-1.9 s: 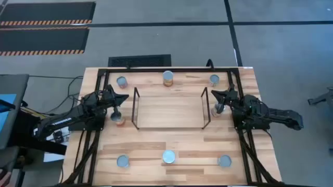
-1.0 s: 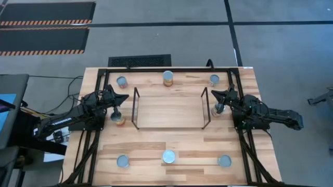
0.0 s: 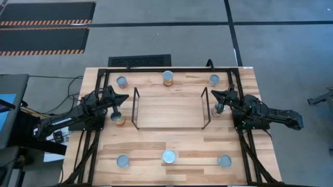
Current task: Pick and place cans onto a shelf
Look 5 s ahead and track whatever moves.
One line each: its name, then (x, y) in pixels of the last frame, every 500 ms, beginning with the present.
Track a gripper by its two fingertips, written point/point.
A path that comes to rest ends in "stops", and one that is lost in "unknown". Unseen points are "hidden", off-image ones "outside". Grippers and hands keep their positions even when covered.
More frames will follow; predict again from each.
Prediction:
small pink can: (122, 83) (122, 83) (122, 83) (122, 83) (122, 83) (122, 83) (123, 82) (123, 74) (131, 71) (147, 82) (152, 94)
robot's left gripper: (129, 96)/(129, 96) (123, 85)/(123, 85) (127, 72)/(127, 72) (120, 80)/(120, 80) (121, 81)/(123, 85) (121, 81)/(122, 84) (123, 82)/(125, 85) (121, 82)/(121, 82) (128, 69)/(128, 69) (149, 86)/(149, 86) (151, 100)/(151, 101)

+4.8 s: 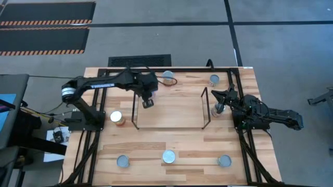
small pink can: (152, 92) (152, 97) (151, 101) stops
robot's left gripper: (150, 96)/(150, 96) (152, 103)/(152, 103) (152, 104)/(152, 105) (154, 101)/(154, 102) (158, 96)/(158, 96) (147, 92)/(147, 92) (144, 85)/(144, 85) (143, 82)/(143, 82) stops
robot's right gripper: (211, 92)/(211, 91) (211, 92)/(211, 91) (211, 92)/(211, 91) (211, 92)/(211, 91) (211, 92)/(211, 91) (211, 92)/(211, 91) (211, 92)/(211, 91) (214, 89)/(215, 88) (213, 92)/(213, 92) (222, 110)/(223, 109) (220, 111)/(222, 107)

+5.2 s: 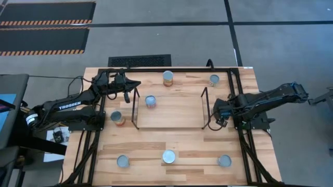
tall silver can: (218, 110) (218, 110) (217, 109) (219, 98) hidden hidden hidden hidden hidden hidden hidden
robot's right gripper: (220, 113)/(222, 109) (220, 112)/(221, 109) (221, 110)/(221, 110) (223, 95)/(223, 95) (206, 76)/(206, 76) (174, 97)/(174, 97) (168, 101)/(168, 101) stops

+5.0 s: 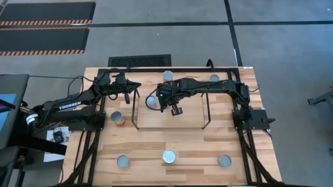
tall orange can: (168, 78) (168, 78) (168, 78) (168, 78) (168, 78) (168, 78) (168, 78) (168, 78) (168, 78) (170, 78) (176, 78)
robot's right gripper: (168, 101)/(168, 101) (167, 102)/(167, 101) (167, 103)/(167, 101) (166, 103)/(165, 101) (173, 93)/(173, 92) (177, 77)/(177, 77) (171, 79)/(171, 77) (168, 81)/(169, 75) (169, 82)/(169, 77) (170, 79)/(170, 78) (176, 77)/(176, 76)

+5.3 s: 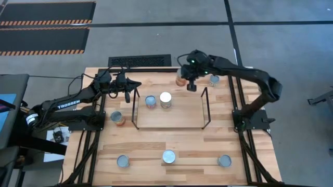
tall orange can: (182, 77) (181, 88) (180, 98) stops
robot's right gripper: (181, 79)/(181, 79) (181, 94)/(181, 94) (180, 98)/(180, 98) (178, 101)/(178, 101) (177, 100)/(177, 100) (177, 101)/(177, 101) (177, 102)/(177, 101) (176, 103)/(176, 98) (185, 95)/(185, 94) (199, 77)/(199, 77) (215, 69)/(215, 69)

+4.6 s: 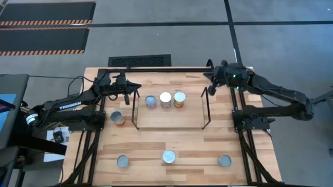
small pale can: hidden (214, 81) (214, 81) (214, 81) (214, 81) (214, 81) (213, 80) (213, 79) (215, 66) (217, 57) hidden
robot's right gripper: (204, 73)/(204, 73) (216, 68)/(216, 68) (211, 77)/(211, 77) (208, 82)/(211, 80) (209, 79)/(212, 77) (209, 78)/(213, 76) (210, 78)/(213, 77) (210, 80)/(212, 79) (218, 67)/(218, 67) (202, 66)/(203, 66) (190, 97)/(190, 97)

